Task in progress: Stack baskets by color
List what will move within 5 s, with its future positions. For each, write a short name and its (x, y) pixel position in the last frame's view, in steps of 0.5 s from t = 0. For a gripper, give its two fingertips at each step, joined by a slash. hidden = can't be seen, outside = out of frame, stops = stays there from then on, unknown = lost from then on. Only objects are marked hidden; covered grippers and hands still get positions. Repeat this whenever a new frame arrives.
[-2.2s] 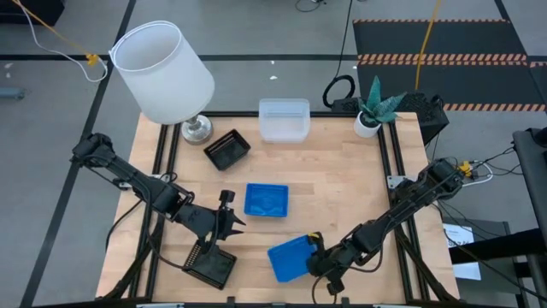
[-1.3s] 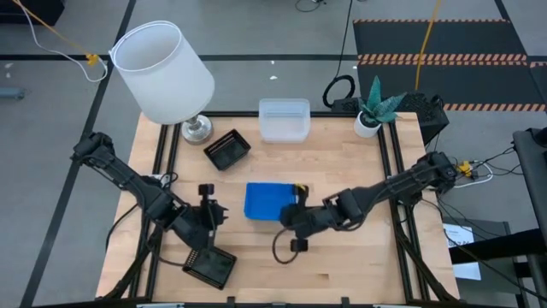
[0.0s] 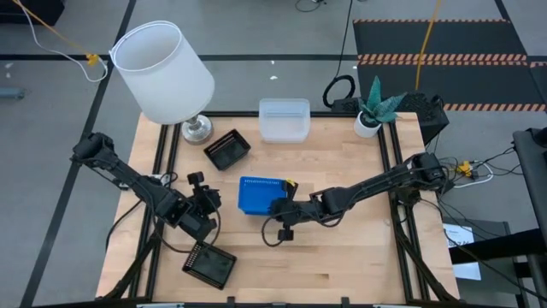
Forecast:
robot's left gripper: (219, 190)/(220, 196) (219, 191)/(221, 197) (222, 193)/(224, 199) (224, 195)/(225, 201) (224, 195)/(225, 201) (224, 195)/(225, 201) (224, 195)/(225, 201) (224, 195)/(225, 201) (224, 227)/(224, 233) (209, 274)/(206, 281) (207, 278)/(204, 288)
robot's right gripper: (268, 210)/(268, 209) (270, 208)/(270, 207) (272, 206)/(272, 205) (272, 208)/(273, 203) (272, 209)/(272, 205) (270, 206)/(270, 205) (271, 206)/(271, 204) (271, 212)/(271, 206) (277, 223)/(276, 217) (288, 233)/(286, 226) (288, 231)/(287, 224)

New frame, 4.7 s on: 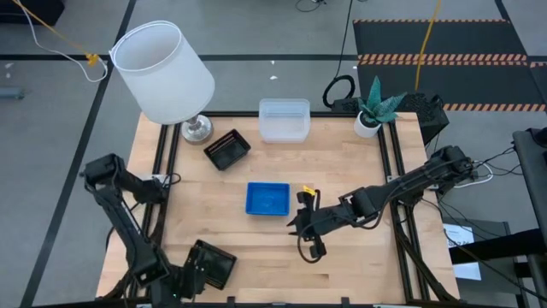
black plastic basket: (209, 264) (211, 262) (212, 260) (214, 246) (221, 222) (230, 186) (228, 154) (223, 141) stops
robot's left gripper: (208, 282)/(205, 289) (208, 275)/(204, 288) (206, 271)/(203, 279) (207, 264)/(207, 264) (218, 241)/(218, 241) (231, 206)/(231, 206) (234, 168)/(234, 169) (231, 154)/(231, 155) stops

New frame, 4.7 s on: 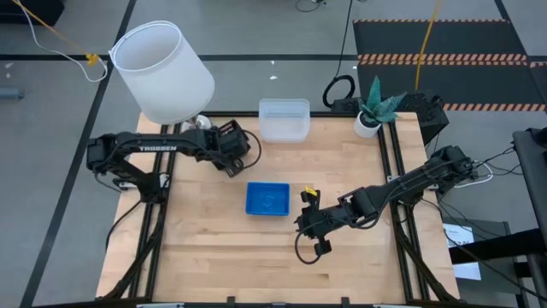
robot's left gripper: (231, 151)/(231, 152) (232, 153)/(232, 153) (230, 154)/(230, 154) (230, 151)/(233, 156) (233, 152)/(236, 158) (238, 154)/(241, 160) (243, 163)/(245, 170) (252, 170)/(252, 171) (253, 193)/(253, 193) (236, 186)/(236, 187) (229, 183)/(229, 184)
robot's right gripper: (296, 229)/(294, 222) (296, 229)/(294, 222) (296, 229)/(294, 222) (296, 229)/(294, 222) (296, 229)/(294, 222) (296, 221)/(295, 214) (307, 218)/(307, 217) (331, 205)/(331, 205) (337, 208)/(337, 208) (342, 208)/(342, 208) (342, 205)/(342, 205)

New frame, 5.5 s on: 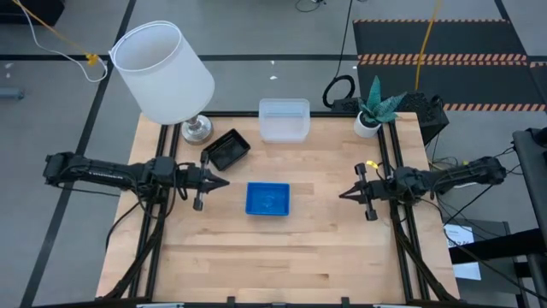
robot's left gripper: (229, 183)/(229, 184) (223, 181)/(223, 182) (221, 181)/(221, 181) (221, 180)/(221, 180) (222, 179)/(222, 180) (222, 179)/(222, 179) (221, 179)/(221, 179) (218, 180)/(218, 180) (214, 182)/(214, 182) stops
robot's right gripper: (339, 197)/(339, 197) (339, 190)/(339, 190) (339, 189)/(339, 189) (340, 189)/(340, 189) stops

